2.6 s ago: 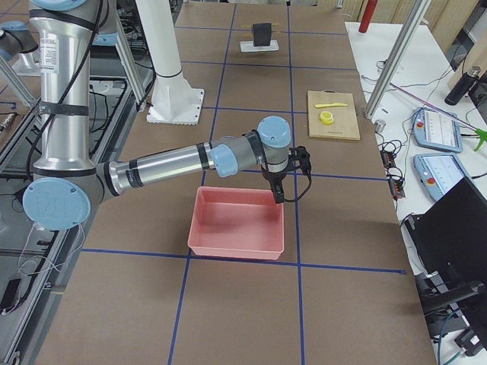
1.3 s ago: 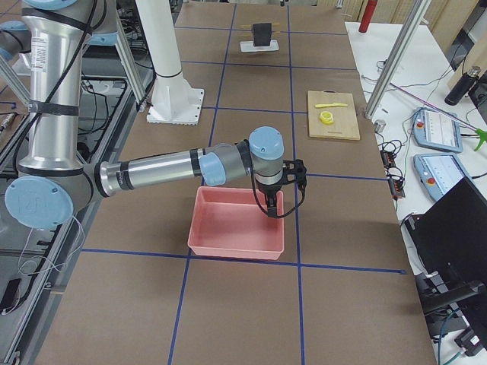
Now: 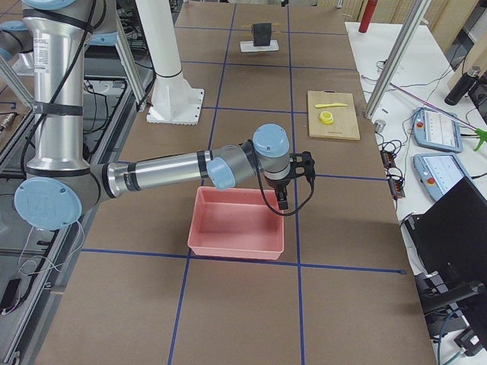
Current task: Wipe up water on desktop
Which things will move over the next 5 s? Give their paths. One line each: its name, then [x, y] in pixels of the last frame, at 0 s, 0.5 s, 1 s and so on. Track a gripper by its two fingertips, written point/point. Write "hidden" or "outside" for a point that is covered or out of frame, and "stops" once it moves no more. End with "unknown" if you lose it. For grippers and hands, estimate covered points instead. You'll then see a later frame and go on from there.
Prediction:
dark grey cloth: [262, 34] [262, 34] [262, 34] [262, 34] [262, 34] [262, 34] [262, 34] [261, 30] [266, 45] [272, 63] [271, 75]
robot's left gripper: [285, 8]/[281, 11] [281, 10]/[278, 11] [270, 18]/[271, 19] [262, 20]/[263, 22] [261, 24]/[262, 26] [260, 27]/[261, 28] [260, 27]/[260, 27] [259, 23]/[259, 23] [275, 20]/[275, 20] [275, 49]/[275, 49] [271, 68]/[271, 68]
robot's right gripper: [280, 181]/[284, 205] [278, 182]/[282, 207] [271, 185]/[276, 209] [264, 183]/[268, 207] [264, 186]/[267, 211] [264, 189]/[267, 213] [264, 189]/[267, 213] [268, 182]/[273, 206] [280, 149]/[285, 170] [275, 109]/[279, 127] [259, 87]/[264, 104]

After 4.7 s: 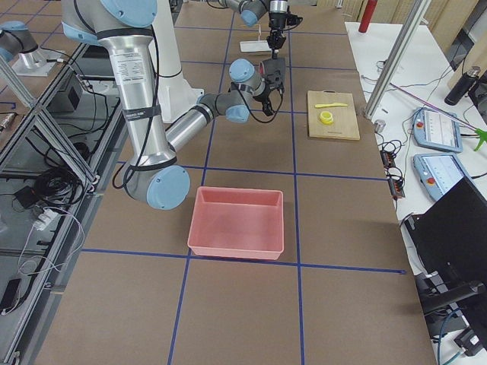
dark grey cloth: [274, 71] [268, 77] [262, 83] [257, 87] [253, 87] [247, 102] [242, 111] [239, 115] [235, 119] [236, 139] [237, 139]
robot's left gripper: [273, 61]/[273, 61] [268, 72]/[268, 72] [263, 77]/[263, 77] [256, 77]/[256, 77] [253, 78]/[253, 78] [266, 66]/[273, 66] [280, 51]/[290, 49] [290, 42]/[300, 41] [294, 35]/[302, 35] [296, 29]/[303, 30] [296, 27]/[302, 28]
robot's right gripper: [269, 96]/[273, 114] [252, 82]/[256, 98] [247, 81]/[252, 95] [248, 83]/[252, 94] [251, 86]/[251, 87] [247, 97]/[247, 98] [230, 138]/[230, 139] [229, 159]/[229, 160] [232, 125]/[232, 125] [235, 134]/[235, 135] [236, 152]/[236, 153]

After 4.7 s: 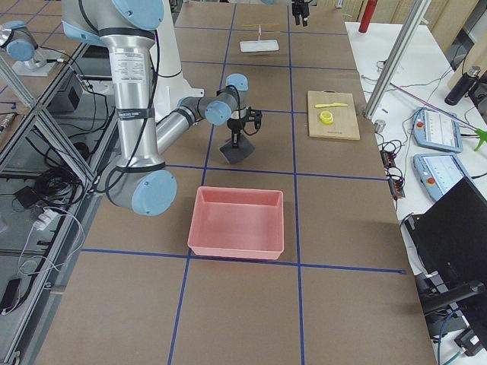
dark grey cloth: [237, 150] [237, 131] [236, 125] [234, 153] [236, 185] [238, 217] [240, 240] stops
robot's left gripper: [297, 28]/[303, 29] [296, 24]/[301, 27] [296, 21]/[299, 24] [296, 21]/[299, 24] [296, 20]/[299, 23] [297, 18]/[299, 22] [293, 14]/[294, 19] [280, 4]/[278, 10] [269, 2]/[267, 8] stops
robot's right gripper: [235, 150]/[235, 151] [235, 138]/[235, 139] [237, 114]/[236, 115] [232, 150]/[232, 151] [241, 162]/[241, 163] [239, 207]/[239, 209] [234, 218]/[233, 238] [233, 218]/[233, 242] [237, 218]/[235, 243] [238, 214]/[238, 239] [241, 210]/[241, 235]

